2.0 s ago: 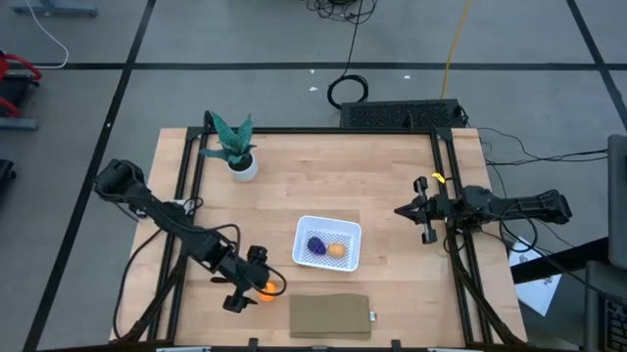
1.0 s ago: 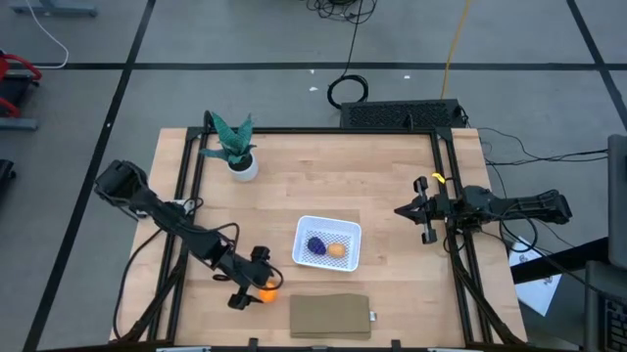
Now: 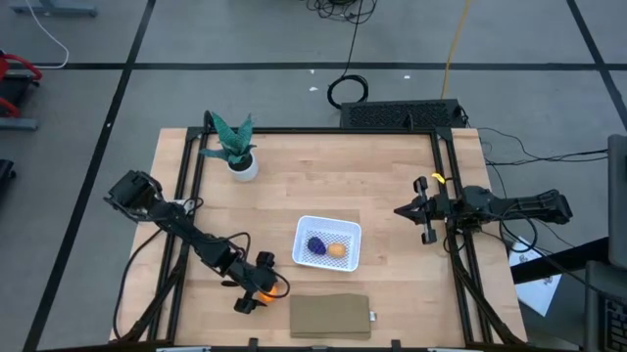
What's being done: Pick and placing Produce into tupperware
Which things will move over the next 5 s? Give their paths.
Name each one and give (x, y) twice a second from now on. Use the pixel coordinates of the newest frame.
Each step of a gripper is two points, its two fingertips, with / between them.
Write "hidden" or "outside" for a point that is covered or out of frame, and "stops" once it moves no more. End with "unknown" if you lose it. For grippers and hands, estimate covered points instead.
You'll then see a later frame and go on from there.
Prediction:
orange fruit: (267, 292) (266, 291) (265, 290) (261, 278) (258, 244) (261, 224) (268, 222) (286, 226) (309, 240) (325, 248) (332, 252)
robot's left gripper: (278, 282)/(267, 306) (277, 284)/(269, 301) (273, 285)/(264, 301) (271, 271)/(262, 288) (269, 238)/(262, 255) (270, 215)/(267, 232) (274, 208)/(273, 225) (297, 219)/(293, 237) (319, 229)/(315, 247) (333, 244)/(326, 260) (343, 246)/(336, 263)

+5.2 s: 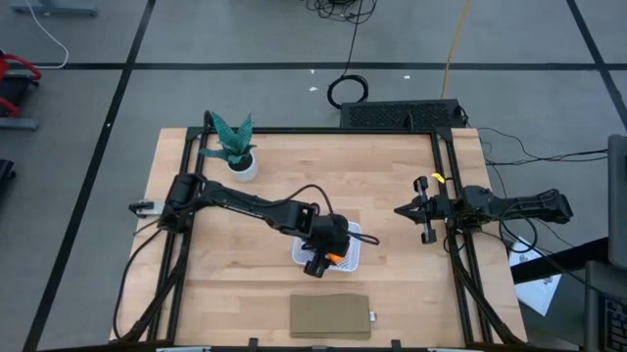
robot's left gripper: (343, 247)/(336, 263) (343, 250)/(337, 266) (344, 252)/(338, 267) (342, 242)/(336, 256) (336, 243)/(330, 257) (332, 244)/(325, 258) (332, 244)/(326, 258) (333, 242)/(325, 259) (333, 238)/(327, 252) (325, 228)/(325, 229) (306, 207)/(306, 207)

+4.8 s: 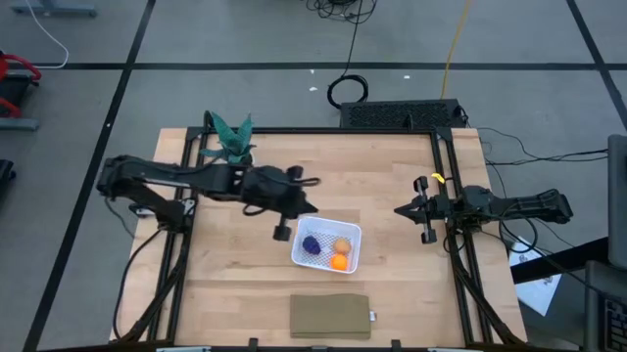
robot's left gripper: (317, 209)/(317, 210) (294, 195)/(294, 195) (256, 196)/(256, 196) (250, 202)/(250, 202) (233, 215)/(233, 215) (240, 225)/(240, 225) (241, 225)/(241, 225) (242, 221)/(242, 222) stops
robot's right gripper: (395, 210)/(395, 210) (395, 210)/(395, 210) (396, 209)/(396, 209) (396, 209)/(396, 209) (396, 209)/(396, 209) (396, 209)/(396, 209) (396, 209)/(396, 209) (395, 192)/(395, 192) (393, 198)/(393, 198) stops

